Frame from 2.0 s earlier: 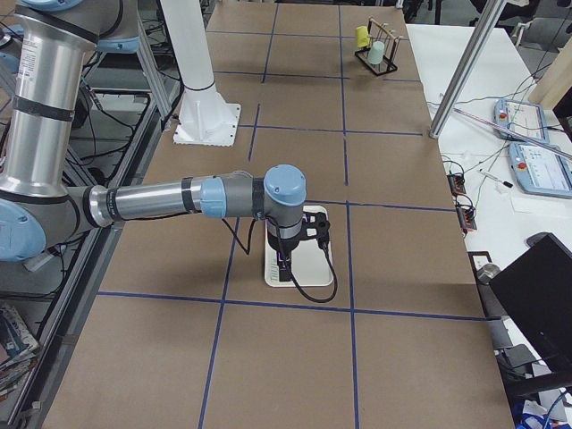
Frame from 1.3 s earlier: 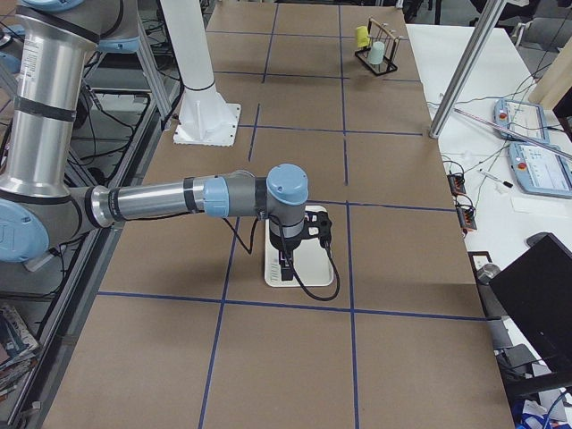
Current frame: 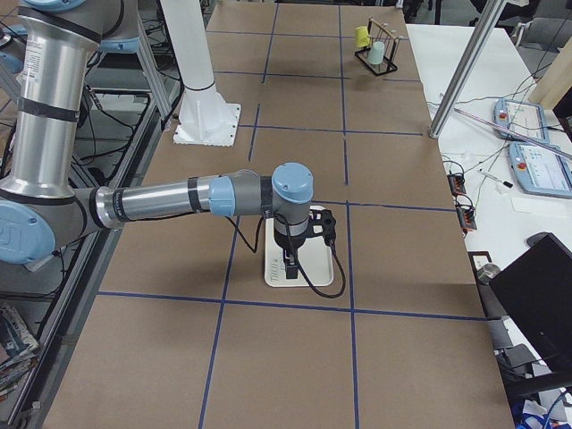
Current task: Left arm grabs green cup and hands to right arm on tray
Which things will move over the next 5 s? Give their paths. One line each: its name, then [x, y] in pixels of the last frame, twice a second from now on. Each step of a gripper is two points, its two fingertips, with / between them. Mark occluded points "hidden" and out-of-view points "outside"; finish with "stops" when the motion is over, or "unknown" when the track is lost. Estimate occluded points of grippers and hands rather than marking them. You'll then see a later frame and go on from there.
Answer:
pale green cup: [376, 53] [376, 53] [376, 53] [376, 53] [376, 53] [376, 51] [376, 41] [375, 32] [358, 36] [332, 47] [309, 57]
robot's left gripper: outside/[340, 5] [363, 12]/[364, 19] [372, 25]/[375, 35] [376, 33]/[379, 45] [377, 40]/[380, 53] [379, 44]/[381, 56] [381, 44]/[382, 53] [381, 30]/[382, 38] [370, 15]/[372, 22] [345, 35]/[348, 39] [312, 55]/[315, 55]
robot's right gripper: [287, 247]/[290, 275] [287, 246]/[290, 275] [287, 246]/[290, 275] [287, 246]/[290, 275] [287, 246]/[290, 274] [287, 246]/[290, 274] [287, 246]/[290, 274] [287, 246]/[290, 275] [286, 245]/[290, 273] [288, 234]/[292, 262] [312, 198]/[314, 225]

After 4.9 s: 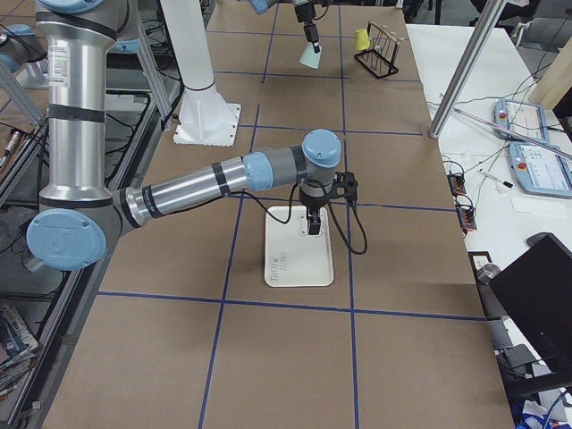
pale green cup: [310, 56] [298, 60] [293, 65] [294, 70] stops
robot's left gripper: [315, 54]/[318, 54] [299, 62]/[303, 58] [298, 69]/[303, 62] [297, 75]/[303, 64] [296, 75]/[303, 63] [296, 77]/[303, 65] [296, 77]/[303, 65] [296, 77]/[303, 65] [292, 79]/[299, 67] stops
robot's right gripper: [308, 204]/[311, 231] [324, 159]/[324, 186] [322, 129]/[319, 155] [313, 105]/[309, 131] [299, 85]/[297, 110] [290, 66]/[289, 89] [286, 58]/[285, 81] [290, 56]/[289, 79] [293, 54]/[292, 77] stops

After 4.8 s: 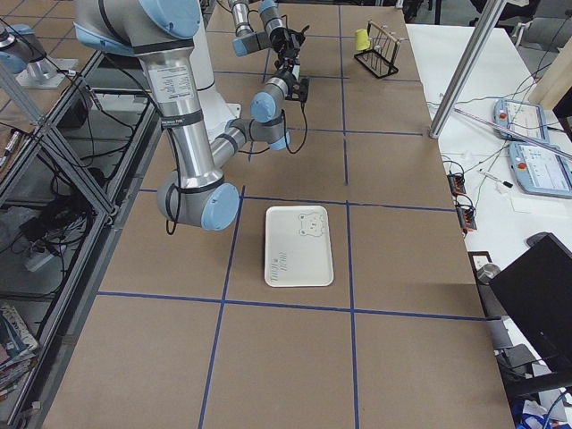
pale green cup: [292, 71] [293, 70] [294, 70] [296, 72] [299, 77] [307, 102] [318, 132] [320, 152] [320, 180] [320, 206] [318, 215]
robot's left gripper: [291, 78]/[298, 67] [290, 78]/[298, 66] [290, 77]/[298, 64] [299, 75]/[308, 58] [318, 75]/[328, 59] [329, 80]/[338, 71] [334, 70]/[340, 71] [323, 43]/[323, 54] [319, 23]/[315, 35] outside/[312, 6] outside
robot's right gripper: [296, 54]/[294, 75] [296, 57]/[294, 71] [295, 61]/[295, 65] [294, 63]/[293, 64] [296, 68]/[296, 69] [309, 96]/[309, 97] [321, 127]/[321, 128] [318, 148]/[318, 148] [320, 176]/[321, 176] [314, 203]/[314, 204] [312, 213]/[313, 214]

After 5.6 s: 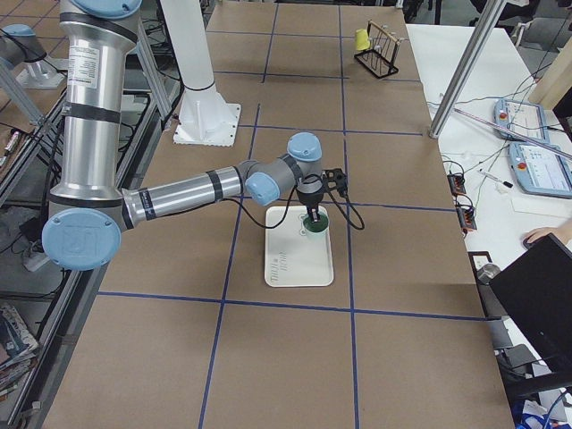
pale green cup: [316, 227] [304, 229] [301, 231] [300, 233] [300, 233] hidden hidden hidden hidden hidden hidden
robot's right gripper: [313, 220]/[313, 221] [302, 221]/[303, 222] [295, 224]/[296, 230] [294, 210]/[298, 230] [300, 209]/[305, 232] [290, 235]/[298, 260] [274, 254]/[278, 283] stops

